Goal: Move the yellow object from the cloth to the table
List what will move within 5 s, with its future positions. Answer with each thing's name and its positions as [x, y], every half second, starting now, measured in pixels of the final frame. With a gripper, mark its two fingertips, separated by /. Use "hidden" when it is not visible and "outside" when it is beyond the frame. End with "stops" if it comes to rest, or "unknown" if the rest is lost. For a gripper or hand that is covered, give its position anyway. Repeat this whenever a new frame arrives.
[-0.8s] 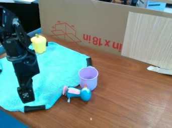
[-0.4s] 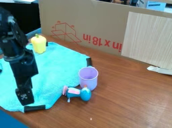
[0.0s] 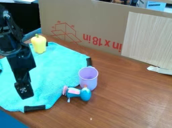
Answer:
yellow toy bell pepper: [39, 44] [39, 44] [39, 44] [39, 44] [39, 44] [39, 44] [40, 44] [44, 44] [53, 45] [71, 49] [89, 52]
black robot gripper: [28, 97]/[24, 84] [29, 78]/[22, 68] [31, 59]/[21, 53] [34, 49]/[21, 43] [36, 45]/[23, 40] [38, 41]/[24, 37] [41, 39]/[32, 36] [45, 38]/[40, 36] [54, 39]/[51, 37] [72, 41]/[68, 39] [90, 43]/[86, 41]

